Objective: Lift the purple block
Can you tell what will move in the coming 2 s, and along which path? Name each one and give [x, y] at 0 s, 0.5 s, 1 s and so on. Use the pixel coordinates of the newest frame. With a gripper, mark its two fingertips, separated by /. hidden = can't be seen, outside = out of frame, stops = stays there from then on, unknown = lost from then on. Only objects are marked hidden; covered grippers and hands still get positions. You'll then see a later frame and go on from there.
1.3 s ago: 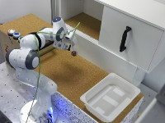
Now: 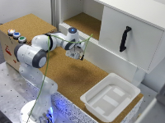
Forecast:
gripper: [80, 52]/[72, 50] [77, 52]/[69, 50] [75, 52]/[68, 48] [78, 53]/[71, 49] [77, 53]/[71, 50]

